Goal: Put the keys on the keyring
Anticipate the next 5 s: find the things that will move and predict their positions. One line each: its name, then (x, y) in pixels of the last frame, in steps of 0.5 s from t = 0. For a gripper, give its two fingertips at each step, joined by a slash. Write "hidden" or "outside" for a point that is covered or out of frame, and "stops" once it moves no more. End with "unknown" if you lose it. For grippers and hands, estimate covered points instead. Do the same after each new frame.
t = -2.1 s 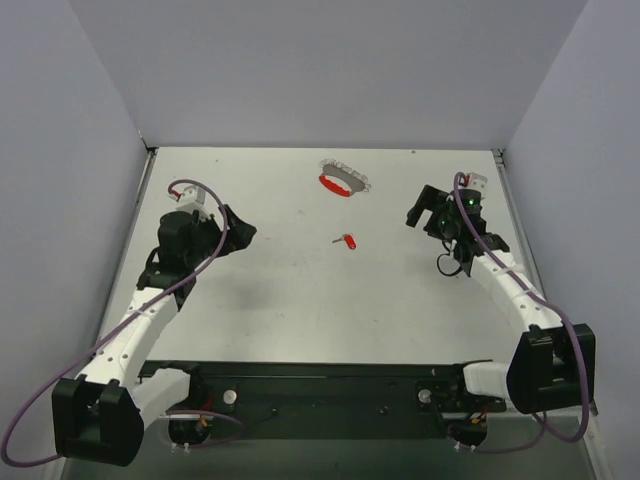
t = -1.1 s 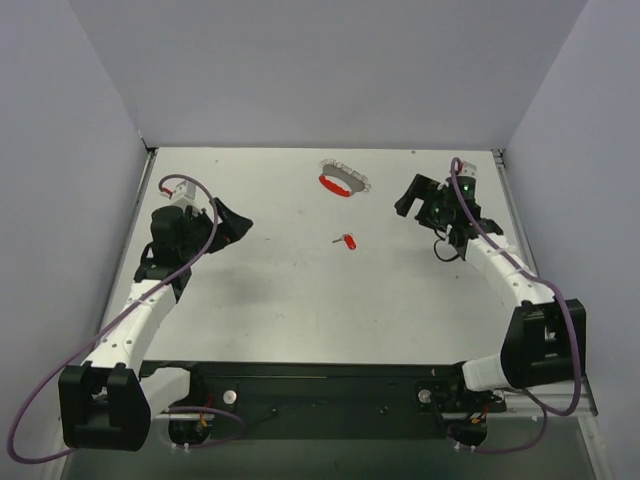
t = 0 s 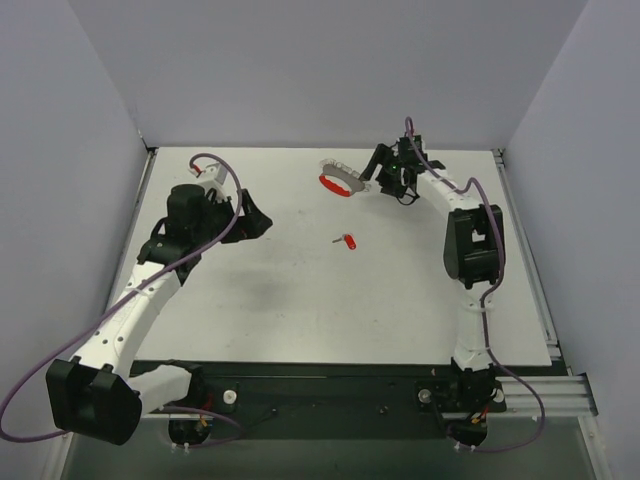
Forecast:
metal keyring holder with red handle: (343, 178) (343, 178) (343, 178) (342, 177) (342, 177) (343, 178) (326, 197) (309, 244) (298, 302) stops
robot's left gripper: (242, 225)/(270, 222) (245, 225)/(273, 221) (248, 223)/(275, 220) (248, 223)/(275, 220) (248, 223)/(275, 220) (246, 227)/(273, 224) (234, 230)/(263, 226) (227, 232)/(256, 227) (226, 238)/(254, 232) (229, 253)/(257, 246) (231, 261)/(258, 253)
robot's right gripper: (361, 179)/(382, 191) (365, 180)/(376, 190) (366, 180)/(372, 189) (364, 183)/(366, 187) (366, 185)/(367, 187) (365, 165)/(367, 168) (338, 180)/(341, 182) (311, 206)/(314, 206) (306, 276)/(309, 275) (298, 271)/(304, 269) (285, 237)/(295, 235)

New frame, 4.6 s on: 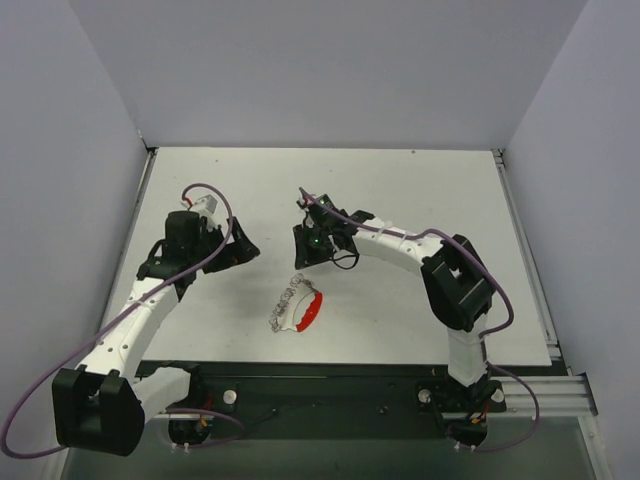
metal keyring holder with red handle: (296, 306) (296, 306) (296, 306) (296, 306) (296, 306) (296, 306) (295, 308) (294, 307) (295, 299) (297, 293) (299, 286)
robot's left gripper: (230, 259)/(258, 251) (233, 261)/(260, 253) (255, 277)/(278, 270) (261, 275)/(282, 268) (258, 275)/(280, 269) (257, 274)/(278, 269) (256, 275)/(278, 270) (254, 273)/(276, 268) (256, 259)/(277, 258) (264, 244)/(279, 252) (275, 249)/(284, 261)
robot's right gripper: (297, 267)/(302, 265) (291, 250)/(308, 246) (303, 273)/(332, 269) (292, 286)/(310, 284) (287, 285)/(299, 283) (293, 284)/(301, 282) (294, 283)/(297, 282) (294, 281)/(297, 280) (295, 275)/(298, 273) (299, 281)/(300, 278) (301, 263)/(302, 260)

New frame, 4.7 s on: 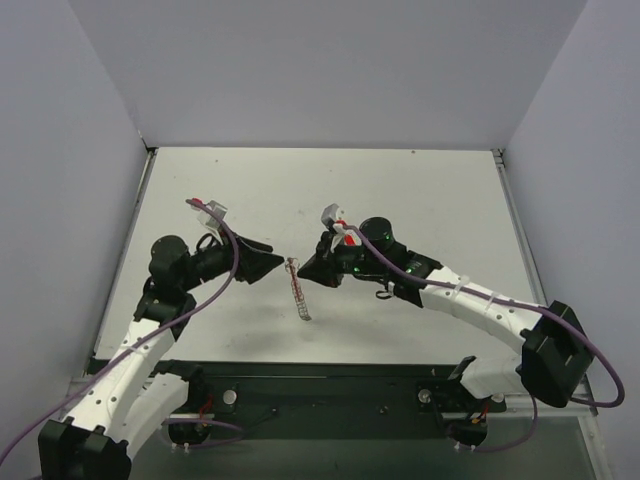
metal keyring holder with red handle: (298, 289) (299, 283) (300, 277) (300, 272) (299, 276) (302, 274) stops
robot's left gripper: (272, 248)/(283, 257) (278, 249)/(286, 263) (291, 250)/(296, 264) (295, 249)/(300, 262) (298, 248)/(301, 256) (289, 243)/(299, 259) (290, 241)/(297, 254) (280, 233)/(291, 247) (280, 232)/(291, 245) (290, 245)/(297, 258) (294, 244)/(301, 256)
robot's right gripper: (299, 272)/(300, 270) (304, 256)/(305, 254) (304, 251)/(305, 249) (304, 250)/(305, 248) (301, 255)/(301, 253) (303, 255)/(304, 253) stops

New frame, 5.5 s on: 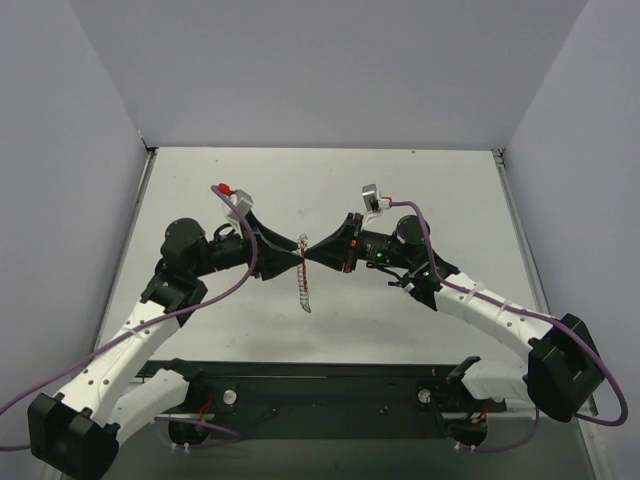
metal keyring holder with red handle: (303, 273) (304, 274) (306, 274) (302, 276) (295, 276) (290, 273) (294, 272) (288, 269) (296, 265) (315, 275) (316, 276)
robot's left gripper: (297, 245)/(304, 257) (303, 253)/(304, 255) (305, 253)/(305, 253) (299, 258)/(299, 258) (293, 254)/(293, 254) (287, 254)/(287, 254) (290, 257)/(290, 257) (285, 254)/(285, 254) (295, 250)/(295, 250) (315, 258)/(315, 258) (320, 257)/(320, 257)
robot's right gripper: (305, 253)/(306, 251) (305, 254)/(306, 252) (306, 255)/(312, 245) (311, 180)/(334, 155) (306, 112)/(335, 96) (321, 81)/(349, 86) (365, 102)/(397, 112) (377, 217)/(410, 218) (348, 235)/(373, 225) (323, 237)/(334, 228) (322, 245)/(330, 240)

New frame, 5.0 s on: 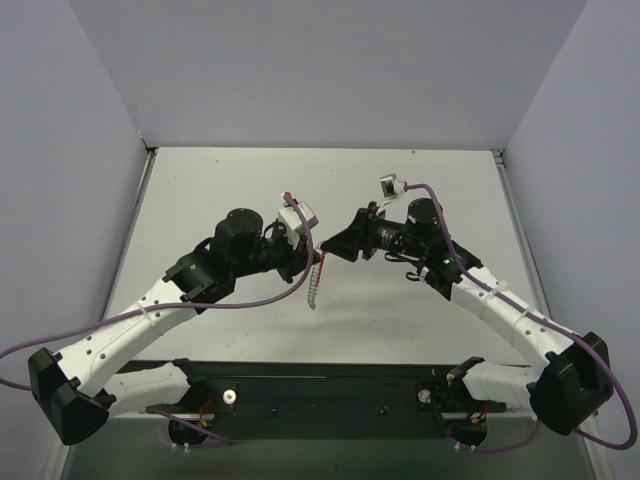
metal keyring holder with red handle: (316, 276) (317, 277) (319, 277) (324, 276) (327, 281) (330, 287) (328, 284) (327, 273) (332, 272) (333, 277) (337, 286)
robot's left gripper: (320, 257)/(320, 257) (318, 255)/(318, 255) (316, 254)/(316, 254) (321, 259)/(321, 259) (332, 269)/(332, 269) (334, 268)/(334, 268) (329, 263)/(329, 263) (328, 253)/(328, 253) (331, 252)/(331, 252) (331, 255)/(331, 255) (327, 251)/(330, 262)
robot's right gripper: (322, 244)/(330, 239) (325, 245)/(326, 244) (324, 245)/(326, 244) (342, 255)/(352, 238) (340, 271)/(343, 247) (334, 272)/(333, 257) (332, 267)/(332, 258) (333, 265)/(332, 256) (334, 261)/(333, 252) (334, 255)/(334, 253) (335, 261)/(335, 259)

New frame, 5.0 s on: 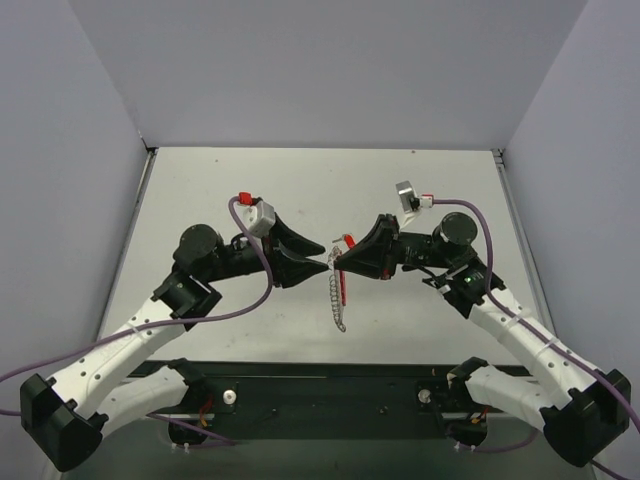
metal keyring holder with red handle: (338, 288) (342, 294) (350, 308) (348, 312) (348, 308) (349, 308) (347, 304) (342, 296) stops
robot's left gripper: (324, 248)/(328, 264) (312, 243)/(317, 266) (321, 265)/(319, 288) (329, 286)/(326, 300) (332, 288)/(331, 300) (338, 293)/(337, 294) (341, 287)/(341, 287) (338, 279)/(338, 279) stops
robot's right gripper: (335, 263)/(335, 260) (339, 271)/(339, 268) (341, 287)/(341, 284) (338, 292)/(338, 289) (338, 289)/(337, 286) (338, 290)/(338, 288) (350, 290)/(353, 261) (356, 283)/(361, 250) (354, 269)/(356, 258) (355, 272)/(358, 250) (352, 265)/(356, 247)

